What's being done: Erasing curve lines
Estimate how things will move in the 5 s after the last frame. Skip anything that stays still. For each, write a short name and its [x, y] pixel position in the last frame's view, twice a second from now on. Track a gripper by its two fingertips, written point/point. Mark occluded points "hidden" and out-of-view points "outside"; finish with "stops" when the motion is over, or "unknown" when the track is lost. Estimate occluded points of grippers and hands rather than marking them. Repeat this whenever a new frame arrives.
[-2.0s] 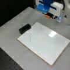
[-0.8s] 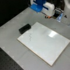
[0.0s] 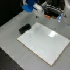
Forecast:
gripper: [31, 13]/[37, 17] [27, 13]/[32, 17] [24, 15]/[30, 19] [22, 18]/[28, 22] [21, 19]/[27, 23] [22, 21]/[28, 25] [21, 23]/[26, 26] [21, 23]/[26, 28] [21, 24]/[26, 28] [22, 25]/[27, 30] [23, 26]/[28, 30]

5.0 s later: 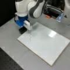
black whiteboard eraser: [25, 29] [25, 29] [25, 29] [25, 28] [24, 28] [24, 26] [25, 25] [27, 27] [29, 30] [31, 31] [31, 32]
gripper: [23, 26]/[28, 30] [23, 26]/[28, 30] [23, 27]/[27, 31] [24, 28]/[27, 30] [24, 27]/[26, 30] [23, 23]/[26, 26] [25, 24]/[26, 26] [26, 26]/[27, 29] [29, 28]/[30, 31] [31, 30]/[31, 33] [31, 30]/[32, 33]

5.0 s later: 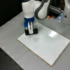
black whiteboard eraser: [31, 32] [32, 32] [33, 34] [34, 36] [33, 38] [33, 40] [34, 41] [34, 42] [34, 42] [34, 41] [33, 41]
gripper: [31, 30]/[32, 33] [31, 31]/[32, 34] [32, 33]/[33, 36] [34, 35]/[34, 38] [33, 37]/[34, 40] [32, 38]/[33, 41] [33, 40]/[34, 43] [34, 41]/[35, 44] [34, 41]/[35, 44] [32, 38]/[32, 42] [31, 38]/[32, 41]

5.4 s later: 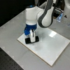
black whiteboard eraser: [32, 40] [32, 40] [32, 39] [32, 38] [32, 37] [31, 35] [29, 32] [26, 28] [25, 27] [26, 27] [26, 28]
gripper: [31, 38]/[32, 41] [31, 38]/[32, 41] [31, 38]/[32, 41] [31, 37]/[32, 40] [31, 35]/[32, 39] [31, 33]/[32, 36] [28, 30]/[30, 34] [25, 27]/[28, 30] [24, 26]/[27, 28] [25, 26]/[28, 28] [25, 28]/[29, 29]

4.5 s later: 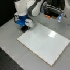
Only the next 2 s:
black whiteboard eraser: [26, 27] [26, 28] [27, 29] stops
gripper: [25, 26]/[28, 28] [25, 28]/[29, 29] [24, 29]/[29, 32] [23, 26]/[29, 29] [24, 22]/[30, 26]

